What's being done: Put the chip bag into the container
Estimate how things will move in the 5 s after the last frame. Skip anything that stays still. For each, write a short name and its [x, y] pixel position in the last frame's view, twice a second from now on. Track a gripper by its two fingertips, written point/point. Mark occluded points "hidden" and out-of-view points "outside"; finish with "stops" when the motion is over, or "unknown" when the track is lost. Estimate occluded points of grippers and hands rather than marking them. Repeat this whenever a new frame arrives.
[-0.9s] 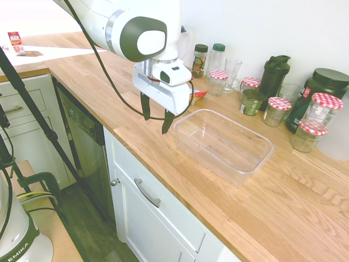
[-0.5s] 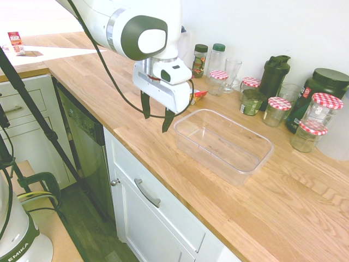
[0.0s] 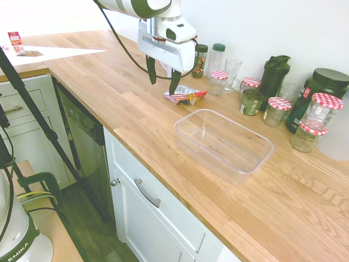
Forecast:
crumpled chip bag: [185, 95] [185, 95] [185, 95] [185, 95] [181, 94] [178, 93] [179, 94] [182, 95] [193, 79] [221, 91] [232, 121]
gripper: [173, 94]/[156, 84] [191, 78]/[176, 69] [207, 86]/[192, 77] [210, 97]/[197, 88] [203, 98]/[191, 88] [201, 98]/[190, 89] [198, 95]/[194, 92] [197, 94]/[197, 94] [201, 63]/[201, 63] [248, 80]/[248, 80] [258, 114]/[258, 114]

